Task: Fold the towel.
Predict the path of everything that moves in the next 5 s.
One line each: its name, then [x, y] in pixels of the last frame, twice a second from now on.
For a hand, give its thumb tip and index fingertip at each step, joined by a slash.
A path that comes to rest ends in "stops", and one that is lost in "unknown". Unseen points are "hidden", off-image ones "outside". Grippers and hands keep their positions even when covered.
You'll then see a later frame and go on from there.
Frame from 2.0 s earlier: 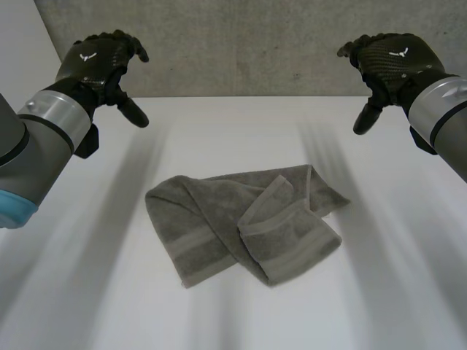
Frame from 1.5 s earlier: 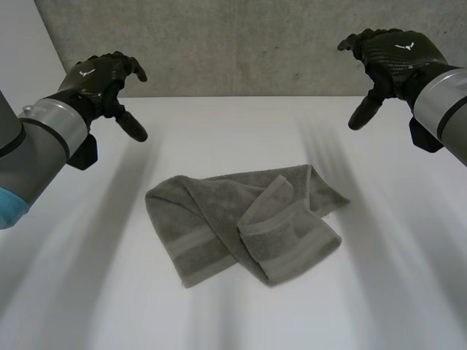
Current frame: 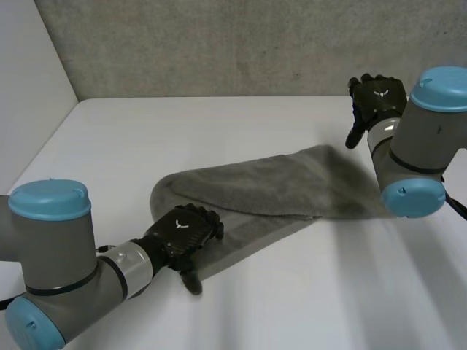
gray towel: [257, 202] [250, 202] [250, 201] [249, 197] [248, 192] [250, 199] [238, 206] [227, 214] [253, 89] [244, 112] [231, 144]
left robot hand: [197, 291]/[220, 236] [188, 273]/[207, 252] [186, 265]/[201, 249] [177, 236]/[191, 220] [150, 154]/[154, 144] [141, 171]/[146, 160] [126, 153]/[131, 141] [110, 134]/[116, 121] outside outside [102, 87]/[106, 77]
right robot hand: [350, 145]/[352, 98] [333, 232]/[308, 174] [333, 236]/[306, 178] [336, 233]/[310, 177] [349, 231]/[325, 185] [358, 239]/[335, 205] [367, 196]/[347, 171] [375, 153]/[359, 137] outside outside [363, 120]/[352, 101]

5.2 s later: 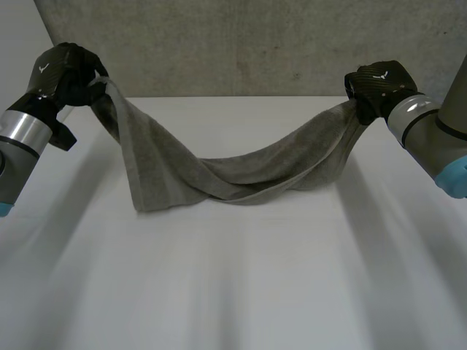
gray towel: [226, 157] [225, 133] [227, 167] [229, 217] [228, 219] [229, 218] [228, 218] [231, 212] [233, 208] [229, 211] [225, 216]
left robot hand: [102, 87]/[106, 77] outside outside [146, 198]/[157, 163] [154, 289]/[180, 242] [158, 301]/[180, 258] [155, 293]/[169, 275] [141, 254]/[151, 235] [122, 224]/[130, 207] [107, 195]/[114, 181] [124, 215]/[133, 192]
right robot hand: [363, 120]/[352, 101] [386, 64]/[375, 48] [370, 95]/[356, 63] [342, 185]/[319, 131] [344, 228]/[314, 167] [341, 238]/[312, 178] [341, 244]/[311, 184] [347, 219]/[318, 163] [346, 192]/[324, 154] [340, 170]/[327, 155] [339, 180]/[323, 161]

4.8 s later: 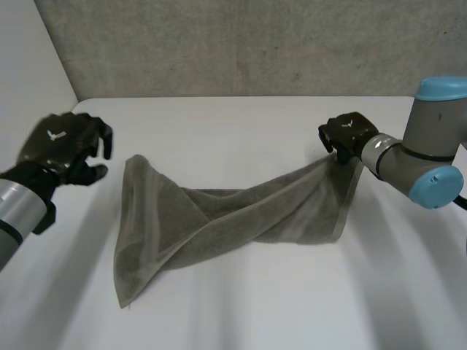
gray towel: [226, 215] [223, 217] [226, 215] [228, 213] [230, 176] [224, 107] [219, 89] [231, 160] [225, 178] [223, 176] [232, 128]
left robot hand: [104, 170]/[107, 157] [153, 283]/[172, 244] [150, 267]/[162, 238] [147, 250]/[153, 232] [115, 175]/[122, 156] [74, 47]/[81, 29] [86, 9]/[95, 0] [120, 152]/[129, 139] [114, 174]/[119, 162] [107, 171]/[111, 160] [71, 73]/[77, 54]
right robot hand: [341, 160]/[329, 150] [336, 209]/[314, 177] [340, 197]/[320, 166] [344, 184]/[325, 154] [361, 123]/[350, 111] [390, 23]/[378, 9] outside [347, 172]/[333, 152] [340, 215]/[326, 199] [354, 216]/[332, 190] [404, 62]/[391, 44]

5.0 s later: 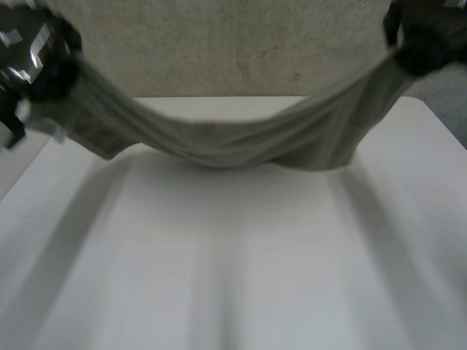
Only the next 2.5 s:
gray towel: [232, 128] [224, 165] [243, 93] [242, 141] [243, 152] [249, 162]
left robot hand: [71, 73]/[77, 54] [104, 96]/[115, 83] [110, 74]/[116, 59] [128, 161]/[134, 149] [119, 180]/[125, 168] [94, 159]/[99, 147]
right robot hand: [404, 62]/[391, 44] [372, 110]/[358, 90] [383, 69]/[372, 47] [367, 148]/[356, 131] [378, 162]/[369, 148] [427, 152]/[415, 137]

